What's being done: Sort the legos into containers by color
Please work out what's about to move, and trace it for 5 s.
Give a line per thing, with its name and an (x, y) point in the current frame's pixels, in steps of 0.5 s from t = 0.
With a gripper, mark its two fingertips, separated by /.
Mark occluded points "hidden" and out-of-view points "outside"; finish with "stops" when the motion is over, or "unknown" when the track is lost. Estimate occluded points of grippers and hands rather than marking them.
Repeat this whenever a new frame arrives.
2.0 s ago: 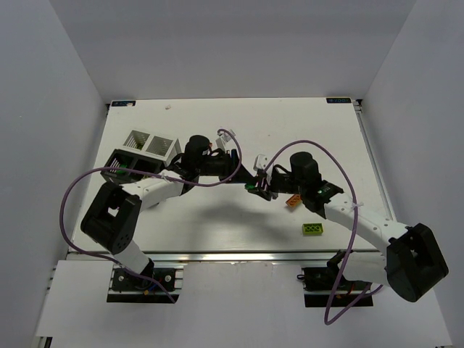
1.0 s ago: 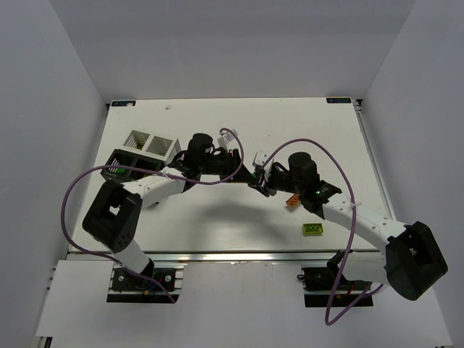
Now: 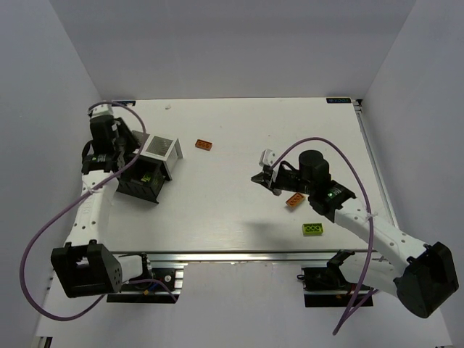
robot's left gripper: (127, 142)/(136, 138) (108, 156)/(116, 150) (110, 160)/(120, 152) (134, 147)/(148, 138) (186, 150)/(200, 149) (188, 150)/(202, 149) (186, 147)/(200, 147) stops
robot's right gripper: (251, 178)/(251, 178) (255, 178)/(255, 178) (260, 175)/(260, 175) (260, 185)/(269, 164) (280, 196)/(279, 178) (292, 209)/(281, 189) (299, 226)/(293, 206) (306, 233)/(303, 213) (308, 235)/(305, 216) (309, 236)/(308, 215) (306, 228)/(305, 220)

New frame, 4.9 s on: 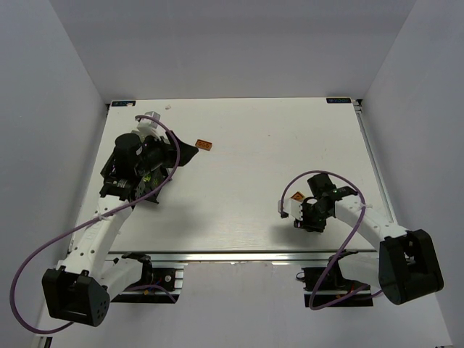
long lime lego brick: hidden (270, 179) (253, 159) (233, 157) (221, 160) (220, 160) (221, 162) (180, 142) hidden hidden hidden
robot's left gripper: (183, 149)/(198, 149) (197, 153)/(207, 153) (215, 160)/(223, 166) (216, 161)/(225, 168) (219, 163)/(227, 170) (222, 166)/(227, 169) (225, 171)/(228, 174) (183, 147)/(190, 146) (141, 138)/(149, 135) (129, 134)/(138, 132) (130, 138)/(138, 136)
robot's right gripper: (307, 230)/(307, 222) (275, 194)/(275, 186) (249, 153)/(249, 148) (230, 153)/(229, 153) (217, 156)/(216, 157) (216, 157)/(214, 157) (222, 155)/(218, 151) (250, 161)/(255, 143) (264, 189)/(264, 189) (272, 196)/(272, 196) (273, 196)/(273, 193)

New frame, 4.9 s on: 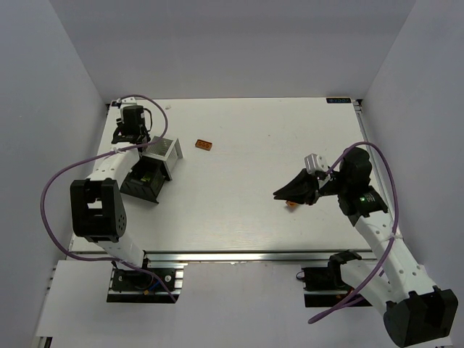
flat orange lego plate: (295, 199) (295, 199) (295, 199) (295, 199) (295, 199) (295, 199) (290, 197) (277, 181) (262, 161) (249, 154) (238, 163)
small lime lego brick: hidden hidden hidden hidden hidden hidden hidden hidden hidden (247, 163) (236, 173)
robot's left gripper: (130, 138)/(138, 135) (127, 140)/(142, 135) (149, 135)/(156, 132) (165, 139)/(176, 136) (167, 138)/(177, 136) (168, 139)/(178, 136) (168, 138)/(178, 136) (170, 139)/(181, 137) (203, 150)/(212, 155) (218, 159)/(225, 172) (227, 165)/(229, 180)
robot's right gripper: (273, 196)/(273, 194) (273, 194)/(273, 181) (285, 203)/(279, 179) (298, 204)/(286, 184) (299, 205)/(288, 188) (295, 206)/(286, 192) (289, 205)/(284, 198) (277, 195)/(274, 187) (255, 155)/(257, 147) (249, 149)/(248, 144) (233, 163)/(230, 158)

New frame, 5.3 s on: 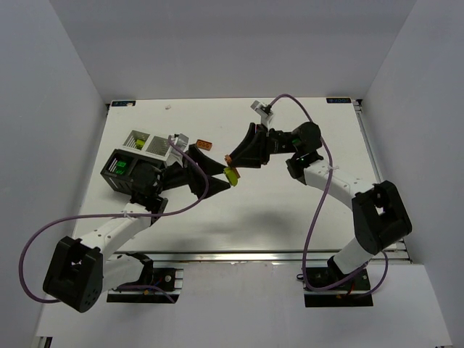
flat orange lego plate: (232, 166) (228, 166) (236, 167) (246, 168) (256, 176) (263, 189) (260, 188) (238, 175) (216, 162) (169, 137) (155, 137)
small lime lego brick: (231, 176) (227, 176) (213, 164) (195, 149) (178, 138) hidden (141, 146) hidden hidden hidden hidden
robot's left gripper: (229, 169)/(230, 184) (230, 174)/(231, 182) (230, 175)/(232, 180) (228, 172)/(230, 178) (157, 138)/(165, 135) (127, 134)/(135, 130) (129, 141)/(137, 137) (122, 142)/(143, 133) (124, 140)/(145, 130) (115, 143)/(138, 134) (115, 143)/(138, 135)
robot's right gripper: (229, 163)/(226, 159) (224, 163)/(222, 159) (225, 164)/(223, 159) (243, 152)/(243, 147) (254, 176)/(253, 169) (261, 191)/(260, 182) (263, 192)/(262, 183) (261, 191)/(260, 183) (220, 166)/(220, 158) (166, 134)/(168, 127) (151, 137)/(154, 129)

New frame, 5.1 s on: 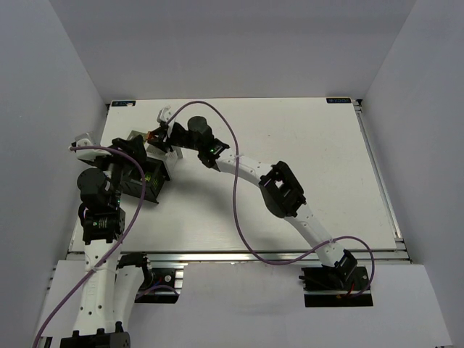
flat orange lego plate: (152, 137) (155, 143) (160, 152) hidden hidden hidden hidden hidden hidden hidden hidden
flat orange lego plate: hidden hidden hidden (204, 145) (204, 145) (204, 145) (204, 145) (204, 145) (203, 147) (203, 147) (194, 137)
robot's right gripper: (149, 140)/(152, 132) (151, 142)/(153, 134) (154, 146)/(158, 131) (184, 121)/(192, 104) (202, 133)/(209, 117) (205, 149)/(212, 134) (203, 147)/(209, 132) (203, 153)/(207, 140) (204, 150)/(206, 144) (207, 156)/(209, 150) (200, 137)/(203, 130)

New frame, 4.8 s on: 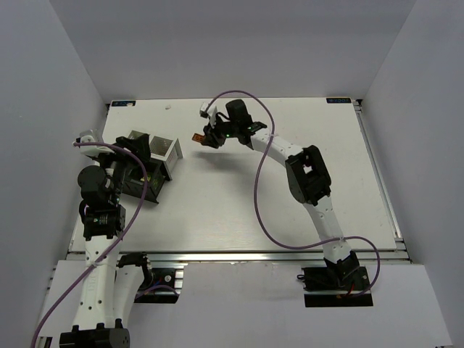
flat orange lego plate: (200, 138) (179, 133) (165, 136) (161, 140) (160, 145) (162, 151) (164, 148) (165, 147) hidden hidden hidden
robot's left gripper: (123, 140)/(145, 134) (123, 140)/(145, 134) (123, 140)/(145, 134) (123, 140)/(145, 134) (123, 140)/(145, 134) (122, 140)/(145, 134) (135, 138)/(157, 136) (142, 137)/(163, 138) (147, 137)/(168, 139) stops
robot's right gripper: (202, 143)/(205, 137) (189, 133)/(192, 127) (167, 145)/(169, 137) (162, 145)/(164, 138) (158, 151)/(163, 138) (159, 151)/(166, 134) (219, 128)/(231, 110) (262, 184)/(275, 165) (276, 176)/(296, 164) (282, 174)/(303, 163) (282, 173)/(304, 164)

